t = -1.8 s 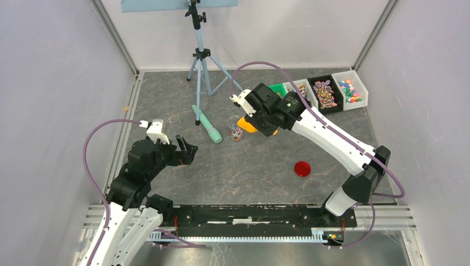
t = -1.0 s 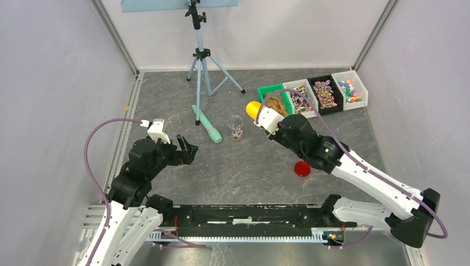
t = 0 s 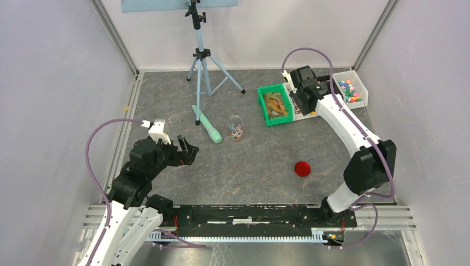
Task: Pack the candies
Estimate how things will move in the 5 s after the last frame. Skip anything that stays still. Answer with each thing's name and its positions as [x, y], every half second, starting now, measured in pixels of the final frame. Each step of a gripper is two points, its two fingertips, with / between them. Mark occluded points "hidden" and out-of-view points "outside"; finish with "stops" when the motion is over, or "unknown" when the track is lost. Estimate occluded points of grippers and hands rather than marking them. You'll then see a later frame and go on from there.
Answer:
robot's right gripper: [309, 110]/[313, 107] [316, 115]/[320, 113] [311, 113]/[316, 110] [310, 114]/[314, 112] [308, 114]/[313, 112] [307, 116]/[311, 114] [306, 112]/[310, 110] [305, 116]/[310, 114] [306, 119]/[310, 118] [307, 119]/[311, 117] [309, 116]/[313, 114]

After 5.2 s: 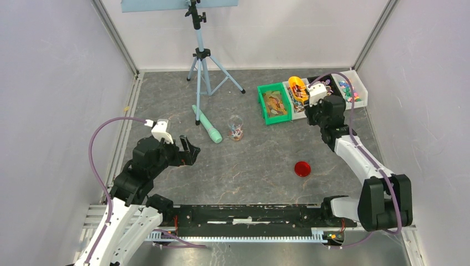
orange plastic scoop: [302, 96] [278, 102] [260, 117] [256, 126] [256, 125] [256, 126] stops
portion of wrapped candies: [299, 91] [275, 98] [256, 114] [251, 125] [250, 123] [250, 123] [248, 122] [243, 123] [237, 130] stops
robot's right gripper: [306, 111]/[311, 110] [287, 114]/[291, 112] [272, 132]/[275, 127] [270, 137]/[273, 133] [271, 134]/[274, 129] [272, 133]/[275, 129] [271, 132]/[273, 127] [269, 132]/[272, 127] stops

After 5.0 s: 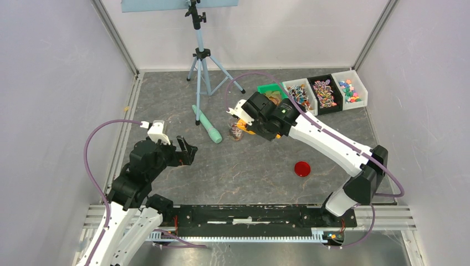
orange plastic scoop: [254, 129] [254, 128] [254, 128] [254, 128] [254, 128] [255, 128] [255, 127] hidden hidden hidden [340, 151]
robot's left gripper: [176, 147]/[196, 147] [181, 147]/[199, 147] [207, 137]/[214, 136] [234, 129]/[237, 128] [243, 129]/[247, 128] [243, 128]/[246, 127] [231, 119]/[242, 117] [196, 119]/[215, 117] [185, 136]/[205, 135] [183, 138]/[203, 137] [182, 138]/[202, 138]
robot's right gripper: [267, 135]/[270, 130] [268, 134]/[270, 129] [267, 134]/[270, 129] [266, 134]/[269, 129] [265, 133]/[268, 128] [264, 133]/[267, 128] [267, 132]/[270, 127] [276, 141]/[279, 137] [294, 144]/[299, 142] [319, 151]/[325, 152] [329, 164]/[334, 167]

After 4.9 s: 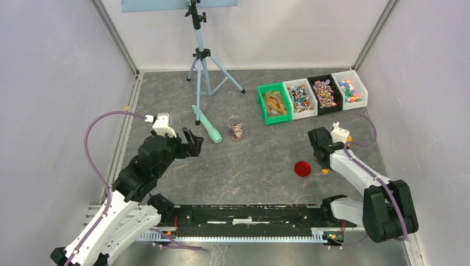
red jar lid: [303, 169] [303, 169] [303, 169] [303, 169] [303, 169] [302, 169] hidden hidden [264, 156] [247, 145] [241, 147]
robot's left gripper: [182, 138]/[202, 138] [182, 139]/[202, 138] [182, 139]/[202, 139] [180, 141]/[201, 142] [181, 141]/[201, 142] [181, 142]/[202, 143] [181, 142]/[202, 143] [182, 142]/[202, 143] [194, 144]/[212, 148] [212, 134]/[224, 151] [228, 134]/[236, 157]
robot's right gripper: [329, 163]/[333, 165] [327, 163]/[339, 169] [315, 148]/[330, 152] [287, 158]/[293, 157] [287, 163]/[292, 162] [291, 164]/[298, 163] [292, 166]/[297, 165] [290, 164]/[290, 164] [260, 158]/[260, 158] [248, 145]/[248, 145] [244, 148]/[244, 148]

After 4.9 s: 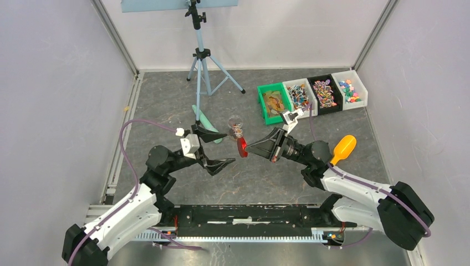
red jar lid: [242, 147] [239, 149] [239, 148] [239, 148] [239, 148] [235, 135] hidden [236, 124] stops
robot's left gripper: [227, 134]/[235, 157] [237, 135]/[243, 160] [237, 135]/[242, 159] [237, 137]/[242, 159] [238, 139]/[242, 156] [232, 131]/[239, 145] [231, 118]/[242, 127] [233, 117]/[244, 125] [232, 114]/[244, 121] [231, 116]/[242, 123] [231, 113]/[247, 124]
robot's right gripper: [245, 148]/[245, 148] [241, 150]/[241, 150] [241, 149]/[241, 149] [241, 148]/[241, 148] [241, 148]/[241, 148] [249, 144]/[251, 139] [263, 136]/[276, 129] [276, 136]/[295, 127] stops

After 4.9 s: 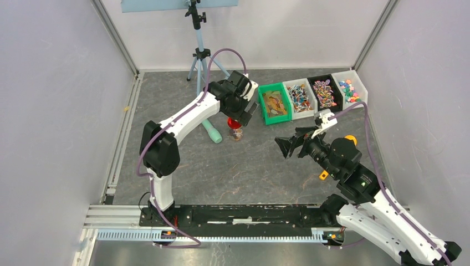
robot's left gripper: [230, 114]/[246, 124] [214, 90]/[233, 95] [210, 119]/[222, 119] [218, 117]/[228, 117] [223, 118]/[231, 118] [224, 122]/[232, 121] [224, 121]/[232, 121] [224, 123]/[232, 123] [225, 124]/[233, 123] [225, 123]/[234, 122] [199, 111]/[217, 110]
robot's right gripper: [275, 137]/[294, 128] [257, 143]/[273, 134] [244, 119]/[251, 116] [242, 118]/[246, 117] [240, 113]/[244, 111] [240, 115]/[244, 113] [242, 115]/[245, 114] [240, 115]/[244, 113] [241, 116]/[244, 114] [241, 116]/[248, 112] [235, 119]/[246, 104]

